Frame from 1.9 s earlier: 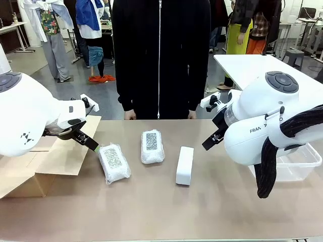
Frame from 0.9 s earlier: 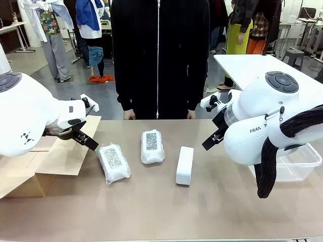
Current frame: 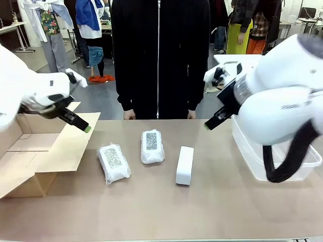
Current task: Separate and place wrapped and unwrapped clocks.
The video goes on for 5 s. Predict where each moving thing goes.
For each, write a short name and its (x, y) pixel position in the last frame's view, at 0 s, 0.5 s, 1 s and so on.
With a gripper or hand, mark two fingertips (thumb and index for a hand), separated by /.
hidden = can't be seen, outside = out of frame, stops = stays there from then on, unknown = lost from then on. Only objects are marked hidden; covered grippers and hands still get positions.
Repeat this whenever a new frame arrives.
hand on the right: (188, 119)/(192, 121) (188, 119)/(192, 121) (188, 119)/(192, 121) (191, 112)/(195, 115) (193, 106)/(198, 108) (193, 93)/(197, 94) (180, 92)/(189, 101) (175, 101)/(187, 118) stops
robot's left gripper: (88, 130)/(71, 120) (64, 130)/(56, 118) (53, 126)/(47, 115) (50, 123)/(44, 112) stops
robot's right gripper: (223, 113)/(206, 127) (233, 101)/(223, 117) (237, 101)/(230, 116) (246, 97)/(240, 114) (247, 98)/(241, 116) (247, 98)/(241, 115) (247, 98)/(241, 115) (247, 98)/(241, 115) (247, 98)/(241, 115) (247, 98)/(241, 115) (230, 116)/(207, 123)

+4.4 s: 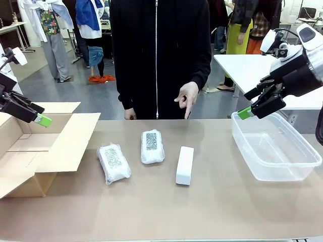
white rectangular clock: (185, 165) (185, 165) (185, 165) (185, 165) (185, 165) (185, 165) (185, 165) (185, 165) (185, 165) (184, 166) (185, 157)
robot's right gripper: (247, 98)/(241, 115) (235, 111)/(216, 121) (217, 137)/(188, 135) (213, 143)/(185, 139) (209, 153)/(182, 149) (201, 161)/(175, 157) (200, 164)/(175, 161) (199, 168)/(175, 164) (192, 169)/(179, 167) (189, 169)/(182, 168) (192, 166)/(179, 164)

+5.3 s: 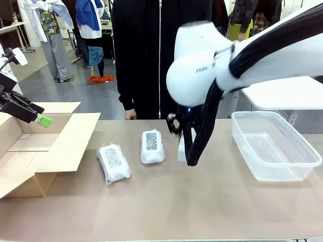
white rectangular clock: (187, 143) (193, 122) (192, 123) (203, 120) (215, 117) (232, 115) (257, 116) (267, 120) (266, 126) (265, 133) (261, 140)
robot's right gripper: (195, 146)/(181, 144) (201, 121)/(184, 120) (200, 122)/(184, 121) (200, 122)/(184, 121) (201, 122)/(184, 121) (256, 111)/(239, 110) (273, 113)/(258, 113) (279, 113)/(263, 113) (280, 122)/(266, 122) (272, 132)/(259, 132) (270, 138)/(254, 138)

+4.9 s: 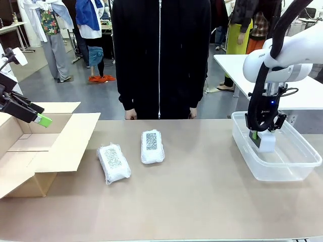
robot's right gripper: (269, 138)/(256, 138) (272, 138)/(253, 138) (278, 132)/(255, 133) (297, 110)/(270, 111) (303, 107)/(274, 108) (302, 107)/(273, 108) (302, 107)/(273, 108) (301, 107)/(273, 108) (245, 97)/(226, 103) (222, 102)/(214, 111) (224, 105)/(218, 115)

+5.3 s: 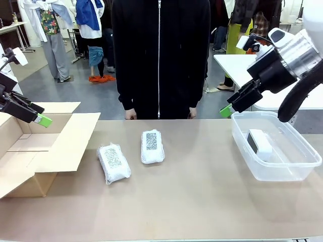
hand on the left: (136, 119)/(132, 122) (136, 119)/(132, 122) (136, 119)/(132, 122) (137, 119)/(132, 122) (132, 119)/(127, 122) (127, 119)/(123, 122) (129, 119)/(124, 122) (132, 119)/(127, 122) (134, 119)/(130, 122) stops
hand on the right: (188, 118)/(192, 120) (189, 118)/(192, 120) (190, 117)/(194, 118) (169, 64)/(174, 62) (149, 93)/(158, 109) (146, 92)/(156, 109) (146, 91)/(155, 107) (148, 91)/(157, 108) (149, 92)/(158, 110) stops
robot's left gripper: (48, 124)/(42, 113) (48, 124)/(42, 113) (48, 124)/(42, 113) (48, 124)/(42, 113) (48, 124)/(42, 113) (48, 124)/(42, 113) (48, 124)/(42, 113) (74, 122)/(63, 114) (138, 132)/(116, 132) (148, 131)/(126, 132) (159, 123)/(136, 126)

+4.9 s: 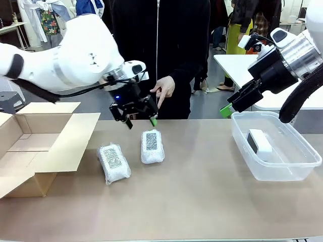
bubble-wrapped clock: (152, 147) (152, 147) (152, 147) (152, 147) (152, 147) (152, 147) (152, 144) (151, 140) (151, 136) (143, 125) (136, 114)
hand on the right: (150, 91)/(158, 109) (151, 91)/(158, 108) (151, 91)/(158, 108) (151, 91)/(158, 108) (151, 92)/(159, 109) (152, 92)/(159, 109) (157, 80)/(163, 95) (163, 61)/(168, 71) (170, 41)/(173, 47) (177, 71)/(180, 75) (184, 100)/(187, 103)
robot's left gripper: (154, 125)/(132, 128) (165, 128)/(142, 132) (159, 135)/(137, 139) (162, 137)/(140, 140) (160, 141)/(139, 142) (161, 143)/(140, 144) (162, 145)/(141, 145) (160, 145)/(145, 146) (161, 136)/(143, 137) (152, 111)/(131, 111) (145, 108)/(123, 107)

